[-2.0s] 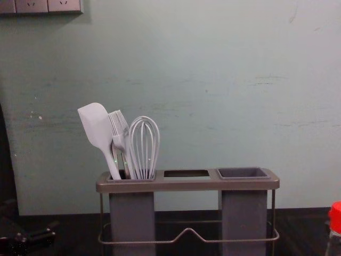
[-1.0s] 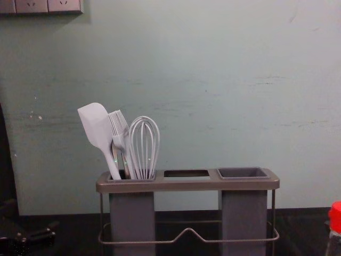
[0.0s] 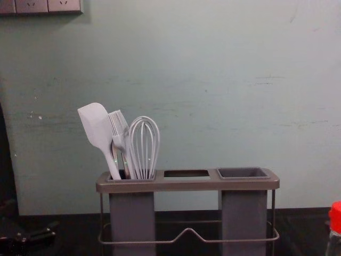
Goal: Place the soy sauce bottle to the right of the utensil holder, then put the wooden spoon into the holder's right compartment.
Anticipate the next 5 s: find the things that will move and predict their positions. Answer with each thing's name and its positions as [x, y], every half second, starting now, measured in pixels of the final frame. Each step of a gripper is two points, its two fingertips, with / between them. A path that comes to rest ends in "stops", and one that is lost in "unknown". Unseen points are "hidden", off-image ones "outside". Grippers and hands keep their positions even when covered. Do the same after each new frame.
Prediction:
right gripper: outside outside outside outside outside outside outside [317, 232]/[339, 208] [306, 227]/[336, 204] [310, 224]/[335, 206] [319, 215]/[334, 203]

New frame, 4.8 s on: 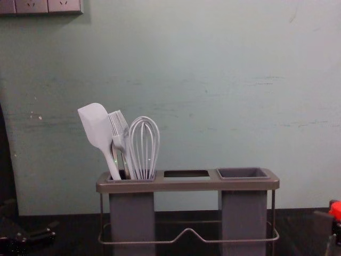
soy sauce bottle with red cap: [338, 246] [340, 240] [340, 228] [334, 220] [324, 214] [310, 211] [302, 209] [301, 212] [299, 214] stops
right gripper: [318, 220]/[333, 208] [322, 207]/[336, 196] [330, 187]/[340, 178] [320, 176]/[332, 169] [306, 169]/[321, 163] [291, 167]/[306, 162] [285, 166]/[299, 161] [281, 166]/[299, 161] [281, 149]/[310, 141] [286, 151]/[320, 138] [272, 218]/[309, 188]

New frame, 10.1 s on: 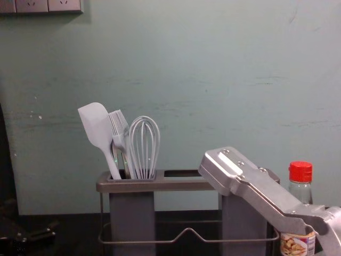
wooden spoon: hidden hidden hidden hidden hidden [325, 253] [333, 245] [333, 235] [335, 201] [335, 142] [317, 77]
right gripper: outside outside outside outside outside outside [305, 239]/[335, 229] [304, 225]/[335, 216] [304, 185]/[335, 176] [299, 119]/[330, 110] [276, 42]/[314, 31]

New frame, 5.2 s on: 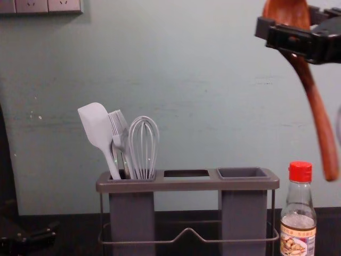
wooden spoon: [302, 72] [259, 69] [239, 79] [229, 94] [221, 110] [223, 131] [224, 153] [230, 169] [241, 176] [253, 180] [253, 179]
right gripper: [260, 27]/[304, 15] [223, 26]/[261, 17] [208, 42]/[244, 34] [199, 56]/[234, 49] [193, 72]/[226, 65] [194, 96]/[227, 87] [196, 119]/[228, 109] [196, 126]/[233, 114] [203, 103]/[244, 93] [224, 78]/[269, 70] [283, 86]/[334, 81]

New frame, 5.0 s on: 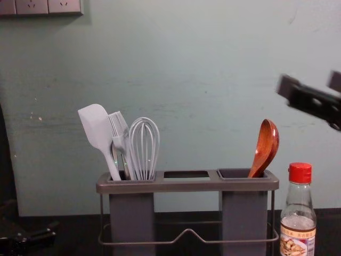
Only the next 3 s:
right gripper: [283, 86]/[334, 81] outside outside [337, 195]/[340, 187] [334, 192]/[340, 185] stops

